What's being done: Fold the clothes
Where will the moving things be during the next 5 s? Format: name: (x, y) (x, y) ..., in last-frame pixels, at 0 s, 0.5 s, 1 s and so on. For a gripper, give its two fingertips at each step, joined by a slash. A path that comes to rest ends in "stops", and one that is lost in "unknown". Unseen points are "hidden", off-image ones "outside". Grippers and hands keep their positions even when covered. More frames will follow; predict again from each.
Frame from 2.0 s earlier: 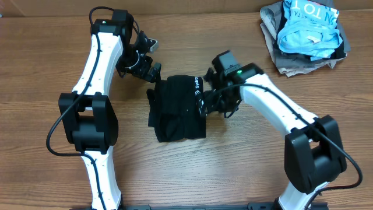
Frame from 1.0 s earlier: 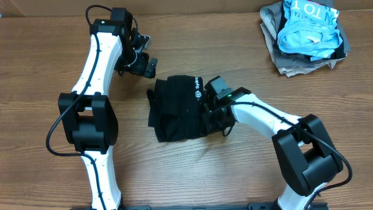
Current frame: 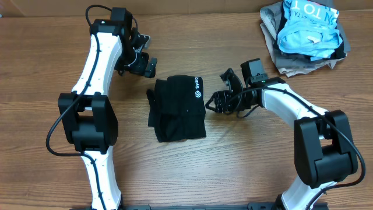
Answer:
folded black shirt: (178, 108) (178, 108) (178, 108) (180, 108) (210, 100) (226, 93) (232, 91) (232, 91) (233, 91) (234, 90) (264, 62)
robot's left gripper: (130, 69)/(154, 74) (130, 68)/(154, 73) (130, 65)/(154, 70) (130, 65)/(154, 70) (130, 65)/(154, 70) (130, 61)/(154, 66) (110, 60)/(135, 61) (99, 63)/(124, 61) stops
robot's right gripper: (207, 107)/(220, 105) (202, 105)/(213, 101) (201, 104)/(203, 103) (212, 103)/(212, 103) (238, 85)/(238, 85) (246, 49)/(267, 51) (193, 83)/(218, 73) (200, 98)/(224, 88) (207, 97)/(226, 91) (218, 96)/(219, 96) (257, 36)/(258, 36)

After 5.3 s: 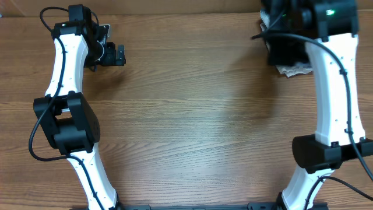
folded black shirt: (291, 37) (337, 12) (348, 12) (329, 20) (323, 20) (316, 21) stops
robot's right gripper: (291, 13)/(292, 13) outside outside (322, 4)/(327, 4) (260, 15)/(289, 11) outside outside (280, 5)/(322, 1) (294, 37)/(343, 28) (276, 85)/(316, 76) (262, 115)/(294, 107)

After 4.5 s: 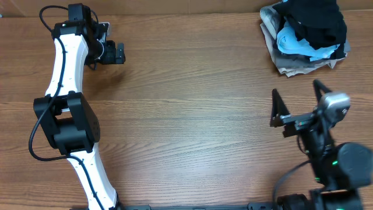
robot's left gripper: (99, 60)/(124, 58) (99, 60)/(124, 58) (99, 60)/(124, 58) (99, 60)/(124, 58) (99, 60)/(124, 58) (98, 60)/(124, 58) (65, 23)/(103, 25) outside outside outside/(129, 9) (100, 87)/(136, 99)
robot's right gripper: (274, 89)/(313, 80) (263, 115)/(295, 108) (264, 120)/(295, 116) stops

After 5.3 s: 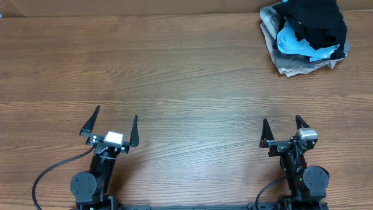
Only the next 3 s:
robot's left gripper: (100, 106)/(135, 114) (104, 118)/(135, 126) stops

